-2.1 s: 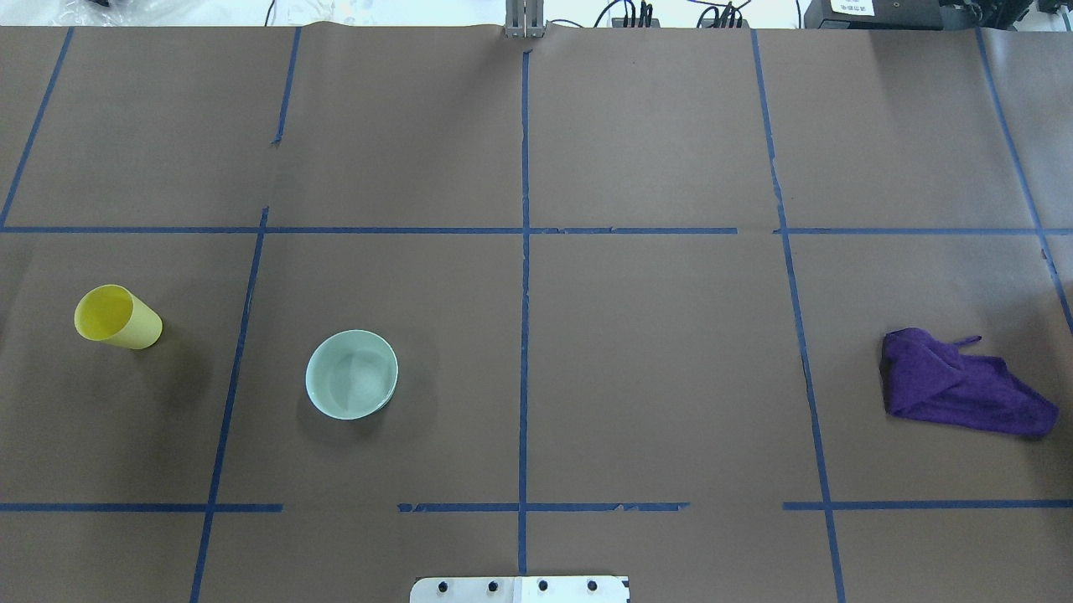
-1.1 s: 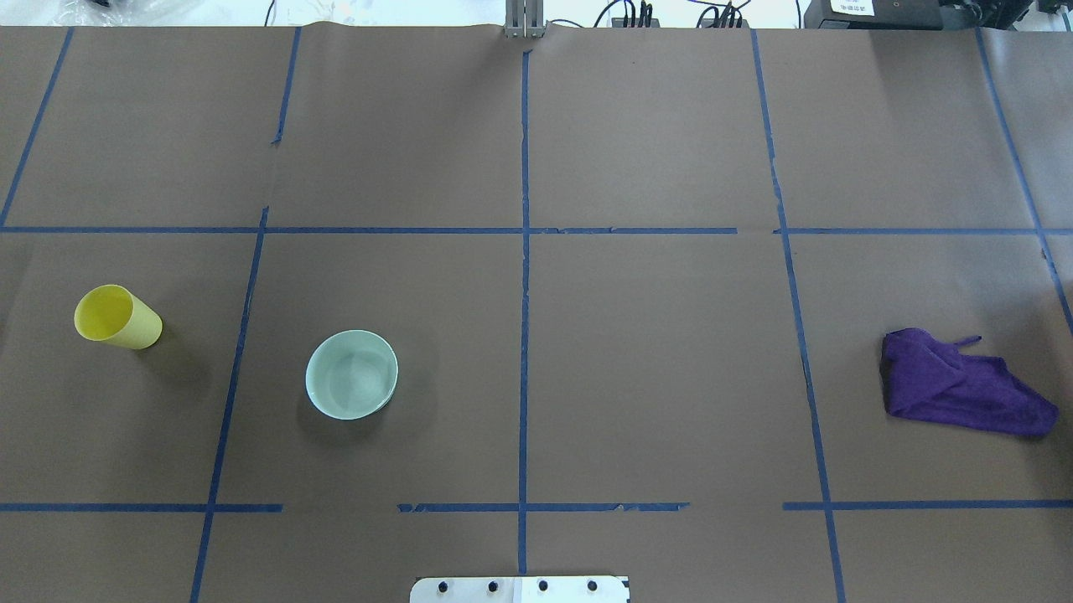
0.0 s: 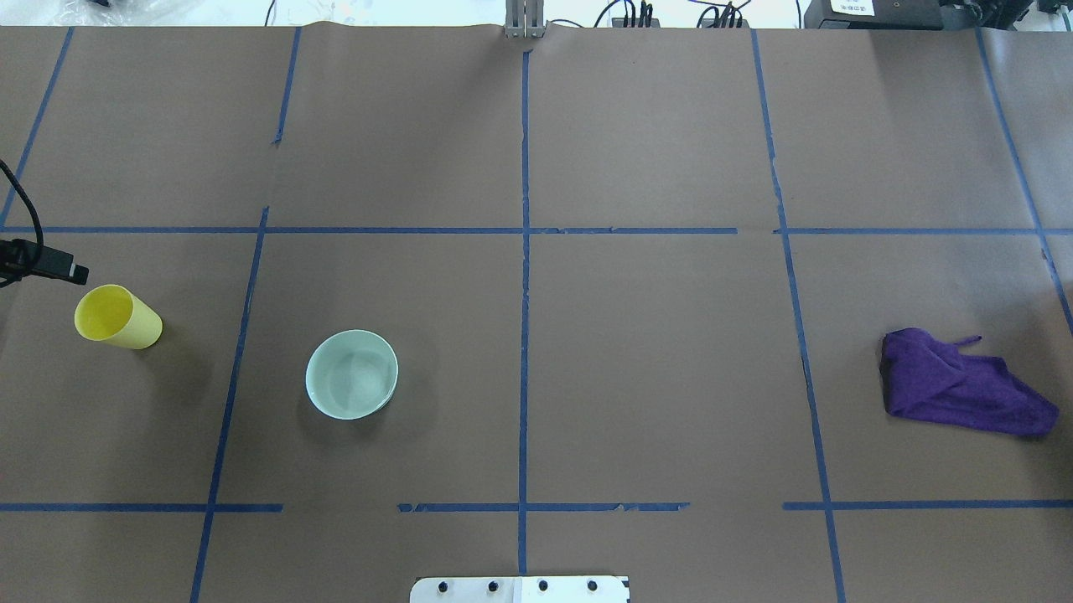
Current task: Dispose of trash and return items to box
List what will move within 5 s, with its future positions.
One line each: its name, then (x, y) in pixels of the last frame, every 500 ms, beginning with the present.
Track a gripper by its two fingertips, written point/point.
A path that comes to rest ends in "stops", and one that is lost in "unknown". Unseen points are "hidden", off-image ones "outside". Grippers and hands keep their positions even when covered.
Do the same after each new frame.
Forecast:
yellow cup: (117, 317) (117, 317) (117, 317) (117, 317) (121, 313) (88, 278) (35, 227) (5, 183) hidden hidden hidden
robot's left gripper: (25, 271)/(84, 275) (50, 302)/(109, 306) (60, 310)/(118, 314) (90, 314)/(112, 316) (109, 318)/(111, 318) (70, 281)/(72, 281) (8, 226)/(10, 227) outside outside outside outside
robot's right gripper: outside outside outside outside outside outside (1037, 247)/outside (940, 302)/(1002, 309) (898, 340)/(959, 342) (885, 356)/(946, 356) (896, 360)/(932, 359)

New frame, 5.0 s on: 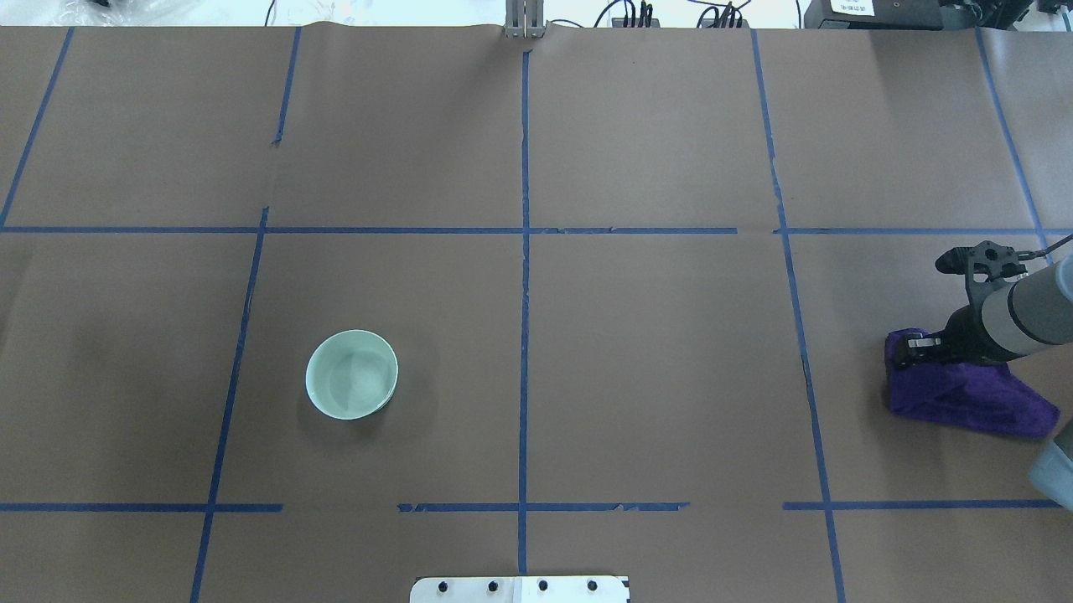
purple cloth: (962, 389) (957, 358) (952, 328) (965, 293) (996, 256) (1027, 219) (1043, 220) (1057, 220) (1055, 213) hidden hidden
robot's right gripper: (894, 360)/(934, 359) (918, 352)/(921, 352) (957, 308)/(959, 308) (1003, 271)/(1006, 272) (1071, 204)/outside outside outside outside outside outside outside

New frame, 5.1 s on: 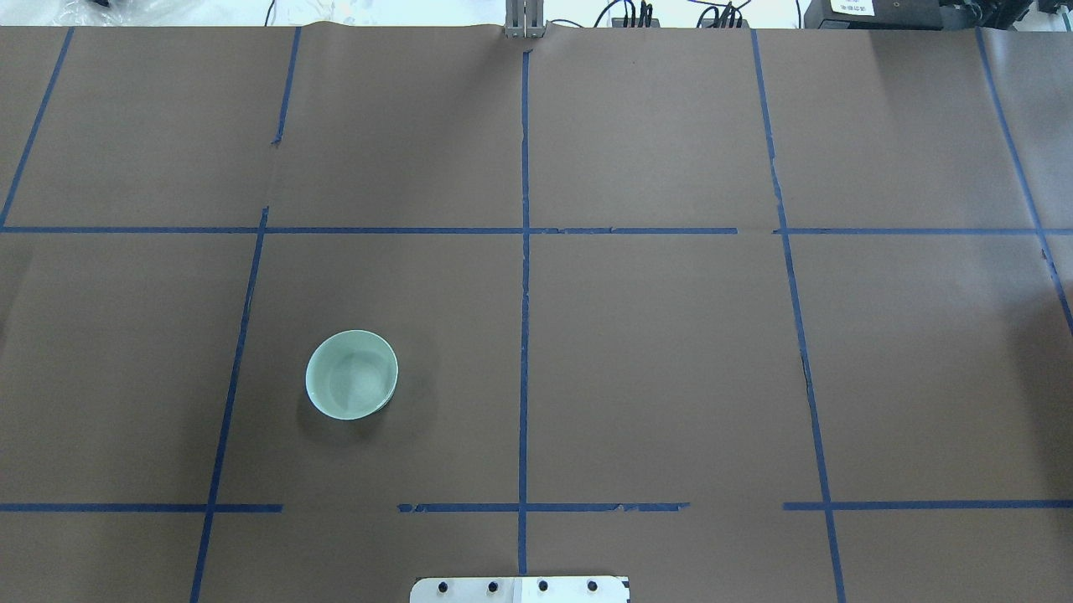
pale green bowl: (352, 373) (352, 373) (352, 373) (354, 373) (360, 373) (366, 369) (358, 339) (287, 283) (143, 209) (13, 168) hidden
robot's left gripper: outside (24, 256)/(84, 248) (171, 311)/(227, 296) (252, 340)/(308, 326) (293, 368)/(348, 359) (327, 371)/(342, 369) (329, 357)/(330, 357) (278, 292)/(280, 292) (122, 204)/(124, 204) outside outside

